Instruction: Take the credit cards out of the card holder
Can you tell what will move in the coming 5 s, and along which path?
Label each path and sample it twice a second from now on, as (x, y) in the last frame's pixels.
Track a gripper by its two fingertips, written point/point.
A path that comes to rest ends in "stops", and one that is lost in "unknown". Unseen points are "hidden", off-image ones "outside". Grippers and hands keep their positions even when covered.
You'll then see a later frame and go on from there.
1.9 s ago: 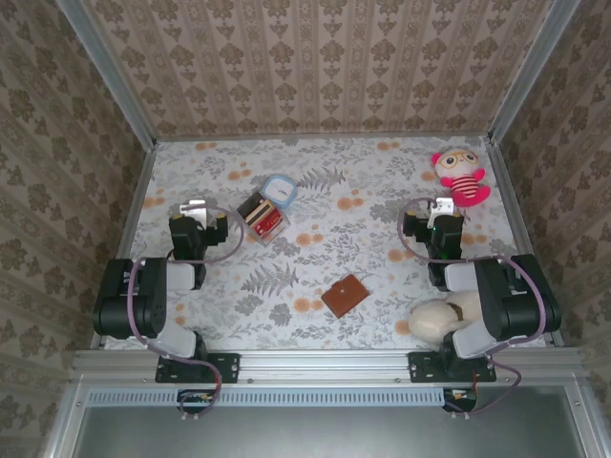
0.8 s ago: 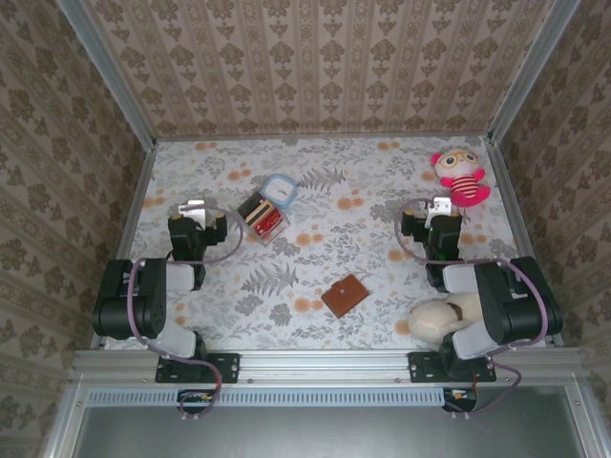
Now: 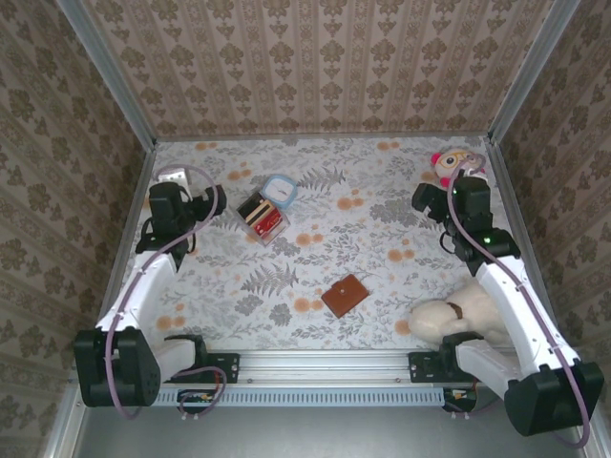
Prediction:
brown leather card holder: (345, 296) (345, 296) (345, 296) (345, 296) (342, 281) (338, 257) (338, 254) (338, 256) (338, 259) (334, 262) (331, 264)
robot's left gripper: (184, 198)/(216, 190) (271, 218)/(302, 222) (319, 267)/(341, 280) (330, 280)/(349, 297) (320, 273)/(337, 292) (314, 239)/(334, 253) (281, 238)/(306, 239) (274, 242)/(305, 240) (275, 262)/(303, 253) (298, 270)/(316, 262) (307, 272)/(320, 265)
robot's right gripper: (424, 191)/(457, 206) (406, 211)/(437, 226) (405, 212)/(436, 227) (405, 213)/(436, 228) (406, 214)/(437, 229) (399, 219)/(429, 233) (339, 227)/(359, 231) (324, 234)/(344, 236) (333, 254)/(355, 258) (326, 261)/(346, 268) (336, 259)/(350, 262)

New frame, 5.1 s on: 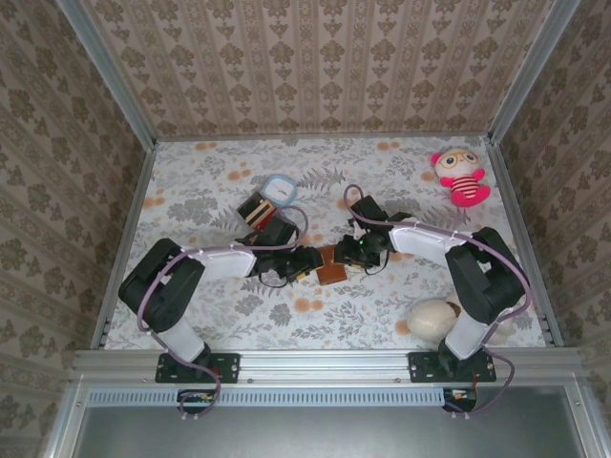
robot's left gripper: (308, 272)/(321, 266) (311, 271)/(322, 265) (314, 270)/(322, 265) (316, 267)/(319, 265) (317, 267)/(318, 266) (317, 266)/(318, 266) (317, 265)/(317, 265) (312, 266)/(312, 266) (306, 268)/(316, 263) (285, 262)/(311, 250) (272, 244)/(299, 234)
robot's right gripper: (337, 261)/(349, 264) (336, 264)/(346, 266) (334, 264)/(344, 266) (334, 262)/(347, 263) (325, 260)/(337, 259) (327, 259)/(339, 259) (332, 258)/(340, 257) (358, 253)/(363, 253) (344, 257)/(354, 257) (342, 253)/(344, 253) (345, 235)/(346, 235)

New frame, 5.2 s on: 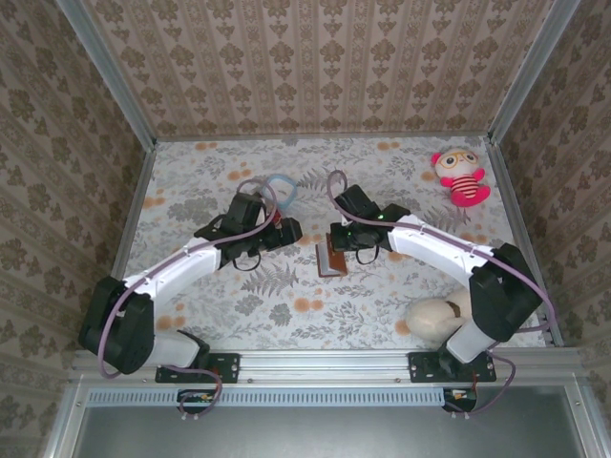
brown leather card holder: (331, 259) (332, 256) (337, 254) (335, 255) (327, 256) (319, 257) stops
orange credit card: hidden hidden (335, 255) (330, 255) (321, 256) (310, 257) stops
robot's left gripper: (269, 243)/(297, 233) (279, 249)/(303, 241) (312, 252)/(327, 246) (328, 255)/(341, 249) (329, 253)/(338, 249) (328, 252)/(338, 247) (325, 257)/(331, 255) (327, 258)/(327, 258) (317, 248)/(319, 247) (301, 256)/(308, 253) (302, 256)/(309, 253)
robot's right gripper: (336, 241)/(338, 241) (343, 240)/(345, 240) (366, 242)/(369, 242) (374, 245)/(376, 245) (355, 252)/(357, 252) (349, 254)/(352, 254) (350, 250)/(355, 250) (343, 242)/(348, 243) (336, 256)/(339, 257) (324, 256)/(329, 257) (320, 259)/(324, 260)

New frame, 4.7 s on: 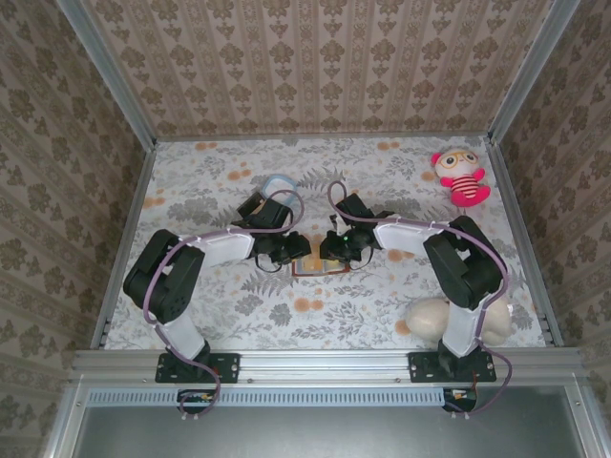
orange credit card: (311, 257) (312, 257) (312, 257) (312, 257) (312, 257) (312, 256) (313, 255) (313, 255) (314, 254) (315, 254) (329, 251)
robot's right gripper: (321, 258)/(326, 259) (319, 259)/(324, 260) (321, 259)/(322, 259) (325, 259)/(325, 259) (321, 260)/(326, 261) (318, 263)/(322, 265) (319, 263)/(320, 263) (320, 263)/(320, 263) (323, 263)/(326, 264) (319, 260)/(323, 262) (335, 257)/(336, 257)

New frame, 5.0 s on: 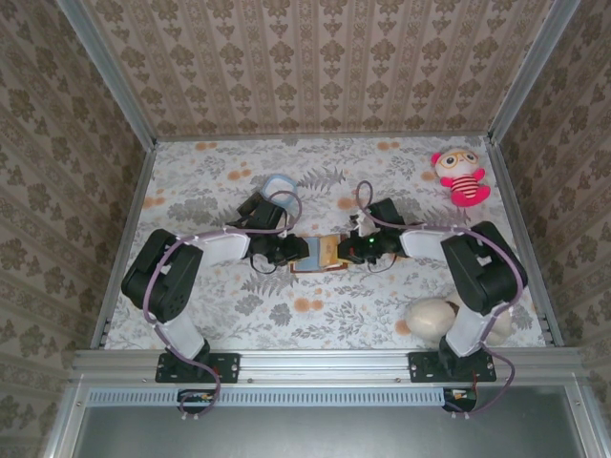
orange credit card: (329, 251) (332, 234) (322, 228) (315, 227) (272, 216) (266, 213) (260, 210) stops
robot's left gripper: (299, 259)/(306, 256) (301, 244)/(318, 236) (314, 228)/(322, 222) (311, 222)/(312, 222) (272, 212)/(273, 212) (244, 201)/(245, 201) (253, 201)/(253, 201) (251, 203)/(259, 207) (240, 193)/(259, 196) (235, 225)/(264, 222) (263, 239)/(288, 233)
robot's right gripper: (335, 257)/(335, 257) (338, 242)/(338, 242) (328, 237)/(328, 237) (327, 237)/(332, 242) (335, 236)/(355, 242) (343, 235)/(366, 241) (344, 236)/(367, 242) (344, 234)/(367, 242) (344, 235)/(366, 243) (308, 244)/(327, 246) (311, 253)/(328, 256)

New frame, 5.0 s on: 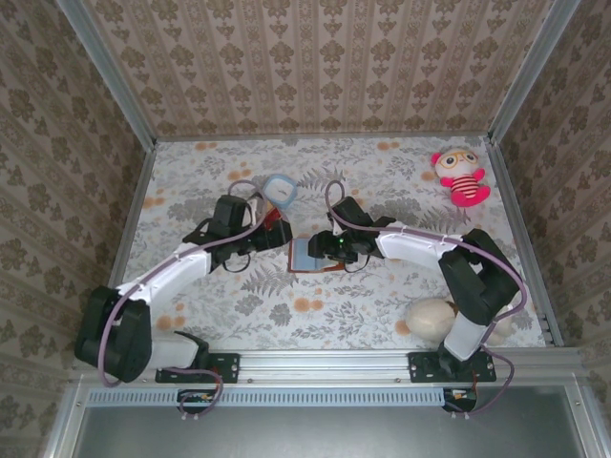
robot's left gripper: (264, 240)/(289, 233) (288, 257)/(305, 250) (293, 254)/(307, 248) (295, 254)/(309, 248) (296, 254)/(306, 249) (296, 253)/(304, 249) (299, 251)/(307, 247) (304, 250)/(309, 247) (313, 248)/(317, 246) (316, 249)/(322, 247) (320, 251)/(329, 248)
robot's right gripper: (311, 253)/(328, 256) (315, 253)/(331, 256) (316, 255)/(332, 259) (317, 257)/(333, 261) (319, 258)/(333, 261) (319, 258)/(332, 261) (319, 258)/(330, 260) (321, 258)/(328, 260) (321, 259)/(327, 261) (327, 253)/(333, 254) (344, 248)/(350, 250)

